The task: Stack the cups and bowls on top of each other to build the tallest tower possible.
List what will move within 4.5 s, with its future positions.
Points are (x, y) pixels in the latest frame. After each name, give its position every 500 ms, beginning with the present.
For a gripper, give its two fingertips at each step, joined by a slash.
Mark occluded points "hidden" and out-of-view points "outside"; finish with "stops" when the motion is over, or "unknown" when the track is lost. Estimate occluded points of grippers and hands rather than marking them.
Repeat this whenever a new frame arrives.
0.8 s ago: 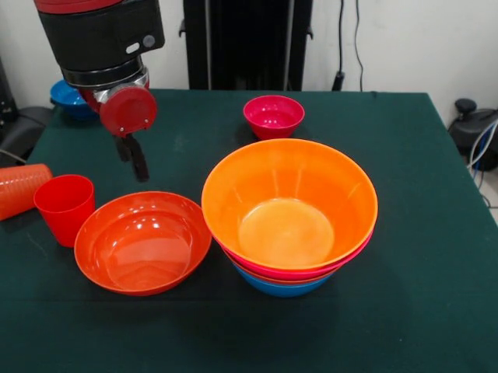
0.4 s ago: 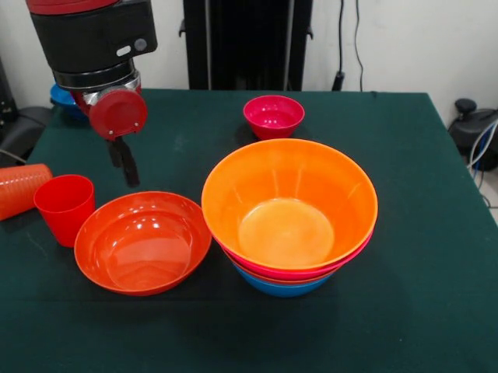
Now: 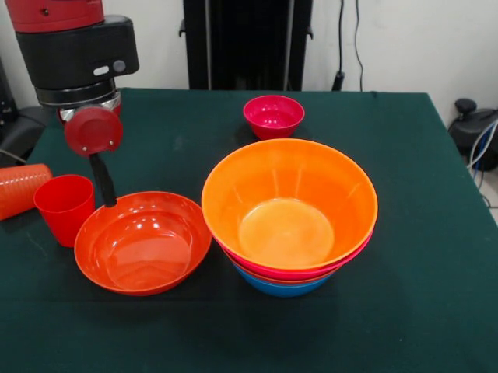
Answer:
shallow red-orange bowl: (143, 243) (143, 243) (143, 243) (143, 243) (143, 243) (143, 243) (143, 243) (143, 243) (148, 212) (148, 209)
red plastic cup: (66, 209) (66, 209) (66, 209) (66, 209) (66, 209) (66, 209) (66, 209) (66, 209) (66, 202) (66, 197)
gripper: (111, 203)/(104, 189) (130, 228)/(125, 214) (186, 242)/(178, 228) (197, 239)/(189, 225) (175, 216)/(169, 202) (152, 202)/(147, 189) (152, 204)/(147, 191) (150, 204)/(145, 191) stops

